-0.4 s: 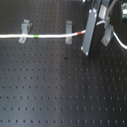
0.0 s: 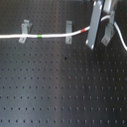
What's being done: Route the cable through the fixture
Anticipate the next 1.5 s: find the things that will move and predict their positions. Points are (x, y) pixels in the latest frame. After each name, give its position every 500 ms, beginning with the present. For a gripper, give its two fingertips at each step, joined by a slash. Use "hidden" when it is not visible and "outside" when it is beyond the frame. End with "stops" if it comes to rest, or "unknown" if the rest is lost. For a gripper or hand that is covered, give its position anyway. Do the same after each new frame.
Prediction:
white cable with colored bands: (70, 35) (72, 34) (69, 35) (67, 36)
robot gripper: (111, 24)/(112, 20) (112, 19)/(113, 16) (108, 18)/(109, 15) (102, 23)/(104, 20)

